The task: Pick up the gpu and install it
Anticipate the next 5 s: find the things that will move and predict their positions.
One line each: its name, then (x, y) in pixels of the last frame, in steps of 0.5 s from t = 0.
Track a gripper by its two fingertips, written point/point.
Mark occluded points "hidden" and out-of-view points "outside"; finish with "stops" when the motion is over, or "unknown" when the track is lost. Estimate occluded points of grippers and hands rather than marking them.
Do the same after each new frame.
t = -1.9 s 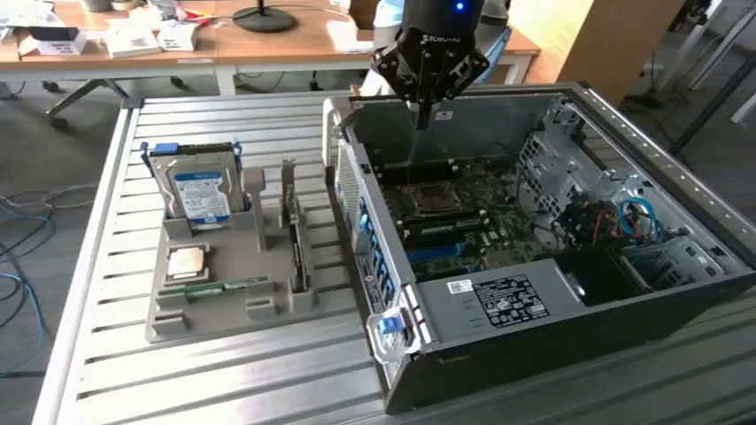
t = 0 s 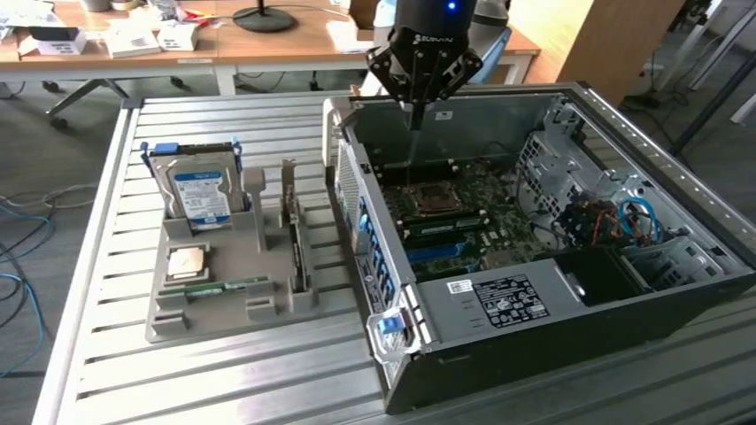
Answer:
gripper: (411, 124)/(411, 124) (403, 125)/(402, 125) (395, 126)/(394, 126) (385, 126)/(385, 126) (377, 127)/(377, 127) (368, 128)/(368, 128) (359, 129)/(359, 129) (349, 129)/(349, 129) (339, 130)/(338, 130) (328, 131)/(327, 131) (316, 132)/(316, 132)

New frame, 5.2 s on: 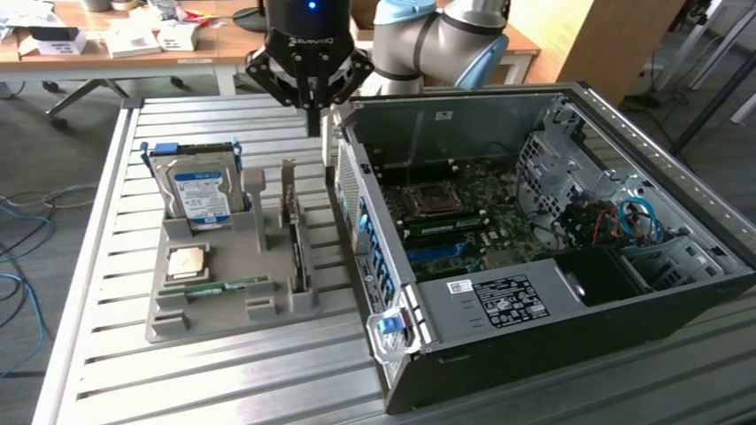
gripper: (312, 132)/(312, 132) (304, 133)/(304, 133) (297, 134)/(296, 134) (289, 135)/(289, 135) (287, 135)/(286, 135) (286, 135)/(286, 135) (287, 138)/(286, 138) (287, 143)/(287, 143) (288, 148)/(287, 148) (287, 152)/(287, 152) (287, 156)/(287, 156)

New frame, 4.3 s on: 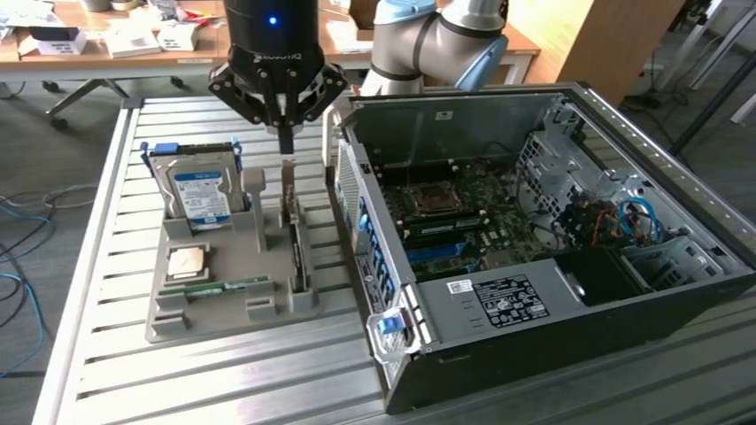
gripper: (287, 150)/(287, 150) (287, 154)/(287, 154) (287, 157)/(287, 157) (287, 157)/(287, 157) (287, 157)/(287, 157) (288, 157)/(286, 157) (295, 157)/(279, 158) (301, 156)/(272, 157) (304, 157)/(269, 159) (305, 163)/(270, 165) (305, 169)/(271, 172)

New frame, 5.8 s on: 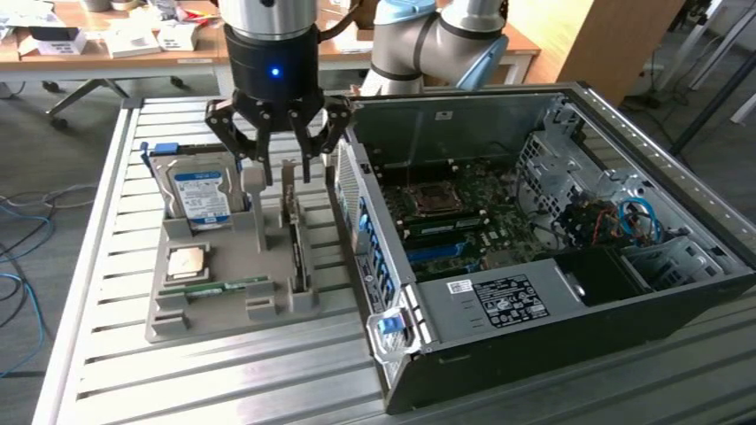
gripper: (305, 178)/(272, 180) (306, 183)/(273, 185) (306, 186)/(273, 189) (306, 189)/(274, 192) (306, 192)/(274, 195) (306, 196)/(275, 199) (307, 200)/(276, 203) (307, 204)/(276, 207) (307, 208)/(276, 210) stops

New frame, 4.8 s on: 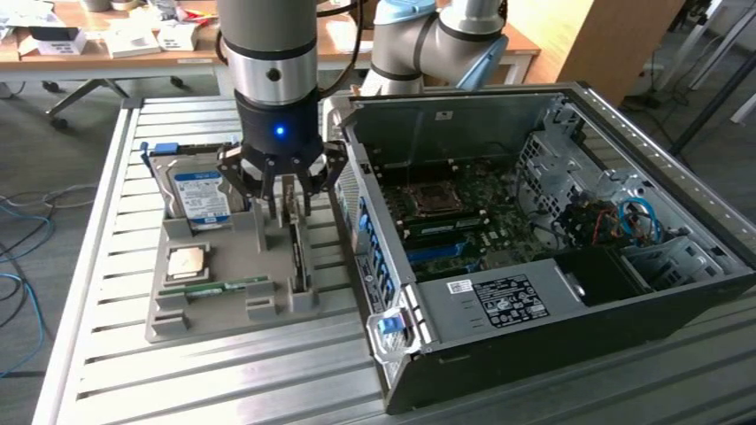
gripper: (307, 211)/(277, 214) (309, 211)/(278, 214) (309, 215)/(279, 217) (309, 218)/(279, 221) (309, 221)/(280, 224) (309, 224)/(280, 227) (309, 227)/(281, 230) stops

